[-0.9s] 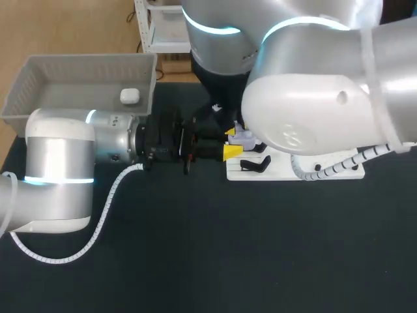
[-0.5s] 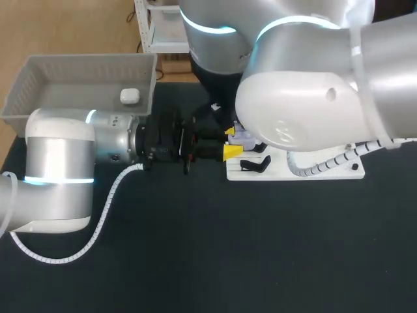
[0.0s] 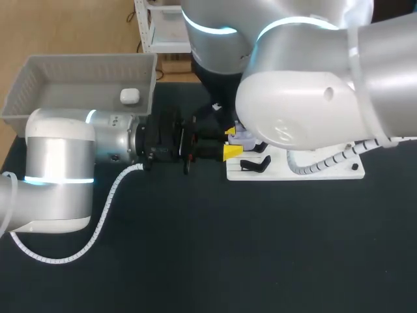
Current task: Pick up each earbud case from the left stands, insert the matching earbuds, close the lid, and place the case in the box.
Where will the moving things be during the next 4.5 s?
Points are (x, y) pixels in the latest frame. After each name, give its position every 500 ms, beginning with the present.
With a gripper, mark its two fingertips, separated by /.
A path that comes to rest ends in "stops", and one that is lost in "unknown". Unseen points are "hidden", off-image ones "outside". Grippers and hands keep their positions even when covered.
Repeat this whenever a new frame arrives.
purple earbud case: (242, 136) (242, 136) (242, 136) (242, 136) (242, 136) (242, 136) (231, 128) (218, 119) (172, 91) (105, 52)
robot's left gripper: (242, 138)/(242, 147) (242, 138)/(242, 147) (242, 138)/(242, 147) (242, 138)/(242, 147) (242, 138)/(242, 147) (242, 138)/(242, 147) (242, 139)/(242, 148) (233, 130)/(233, 138) (163, 87)/(165, 94) (92, 48)/(98, 53)
robot's right gripper: (235, 130)/(243, 125) (234, 130)/(242, 125) (234, 132)/(242, 128) (224, 125)/(247, 111) (244, 102)/(291, 90) (249, 114)/(294, 103) (246, 125)/(290, 112) (234, 107)/(282, 88) (248, 110)/(296, 90) (249, 111)/(296, 91)

